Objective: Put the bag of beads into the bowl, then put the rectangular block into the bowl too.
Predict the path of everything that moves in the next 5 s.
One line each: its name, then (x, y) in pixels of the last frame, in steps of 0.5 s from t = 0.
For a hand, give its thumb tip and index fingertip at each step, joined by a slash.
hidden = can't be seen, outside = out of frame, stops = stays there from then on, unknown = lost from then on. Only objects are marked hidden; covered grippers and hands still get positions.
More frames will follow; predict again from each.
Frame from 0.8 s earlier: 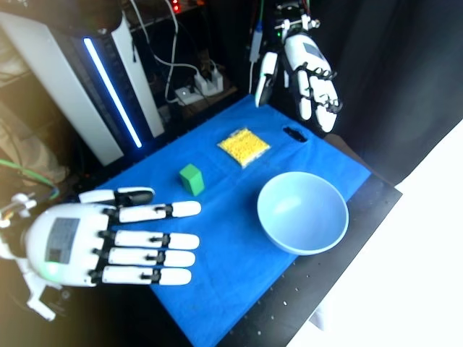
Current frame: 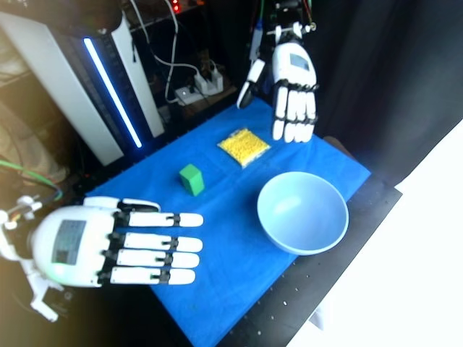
bag of yellow beads: (244, 147) (245, 145) (247, 144) (259, 129) (285, 143) (302, 210) (301, 223) stops
left robot hand: (159, 208)/(203, 220) (160, 210)/(203, 222) (160, 212)/(203, 223) (162, 212)/(204, 223) (164, 212)/(206, 223) (165, 214)/(208, 226) (169, 182)/(207, 179) (176, 171)/(214, 161) (181, 172)/(222, 160) (183, 176)/(212, 172) (180, 183)/(203, 181)
right robot hand: (239, 107)/(277, 139) (242, 118)/(268, 144) (244, 129)/(260, 149) (255, 117)/(269, 131) (281, 130)/(303, 143) (292, 176)/(344, 216) (259, 124)/(301, 150) (237, 105)/(273, 119) (235, 106)/(275, 118) (235, 107)/(274, 121) (235, 109)/(272, 123)

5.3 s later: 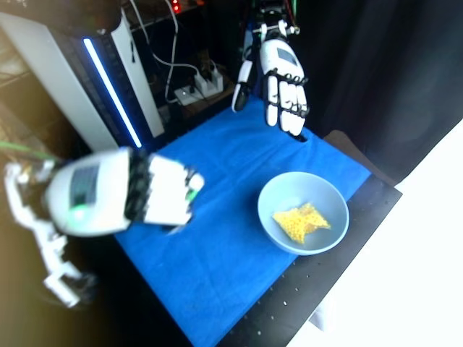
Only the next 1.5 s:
green rectangular block: (184, 194) hidden hidden (282, 200)
left robot hand: (174, 189)/(200, 184) (275, 177)/(298, 179) (289, 157)/(322, 138) (304, 137)/(345, 98)

